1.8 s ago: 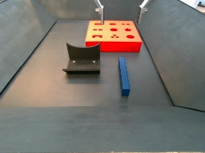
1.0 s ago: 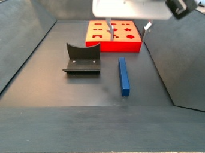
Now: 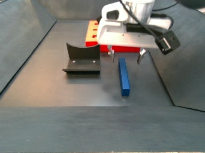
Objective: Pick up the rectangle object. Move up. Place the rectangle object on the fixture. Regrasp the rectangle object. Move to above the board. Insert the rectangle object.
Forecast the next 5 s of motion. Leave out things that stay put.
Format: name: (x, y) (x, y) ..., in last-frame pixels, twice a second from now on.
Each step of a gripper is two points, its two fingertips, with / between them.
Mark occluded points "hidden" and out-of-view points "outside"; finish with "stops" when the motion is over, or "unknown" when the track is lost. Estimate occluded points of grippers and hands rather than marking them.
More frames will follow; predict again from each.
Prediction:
blue rectangular bar: (124, 76) (126, 76) (127, 76) (126, 74) (127, 66) (128, 56) (131, 40) (128, 26) (115, 18) (103, 19) (92, 20)
gripper: (114, 62)/(136, 64) (120, 65)/(130, 65) (120, 64)/(130, 65) (119, 63)/(129, 64) (119, 56)/(130, 57) (120, 44)/(131, 45) (122, 29)/(134, 31) (119, 15)/(132, 17) (108, 8)/(121, 10) (96, 6)/(110, 8) (88, 10)/(100, 11)

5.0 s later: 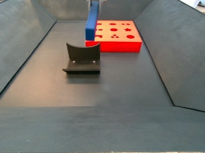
blue rectangular bar: (92, 20) (89, 22) (87, 24) (86, 24) (86, 35) (85, 46) (85, 48) stops
gripper: (88, 10)/(100, 11) (80, 11)/(91, 12) (78, 10)/(90, 10) (79, 9)/(90, 8) (80, 19)/(91, 18) (80, 33)/(90, 33) (80, 34)/(90, 34) (72, 28)/(95, 28) (69, 9)/(95, 9) outside outside

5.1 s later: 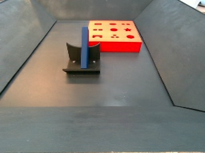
blue rectangular bar: (85, 48) (85, 48) (85, 48) (85, 48) (85, 48) (85, 48) (85, 48) (85, 48) (83, 46) (78, 31) (73, 12)
gripper: outside outside outside outside outside outside (70, 20)/(95, 18) (72, 35)/(95, 34) (79, 43)/(88, 43) (74, 27)/(85, 26) (69, 6)/(81, 6)

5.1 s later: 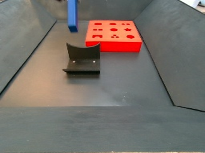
blue rectangular bar: (72, 8) (69, 1) hidden hidden hidden hidden hidden hidden (112, 0) (111, 1) (109, 2)
gripper: (68, 1)/(81, 0) outside outside outside outside outside outside outside outside outside outside

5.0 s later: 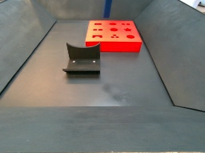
blue rectangular bar: (109, 2) (104, 1) (100, 1) (95, 1) (94, 2) (94, 3) (96, 4) (97, 6) (98, 7) (98, 8) (98, 12)
gripper: outside outside outside outside outside outside outside outside outside/(101, 1) (101, 0)/(101, 2) (101, 5)/(100, 7)

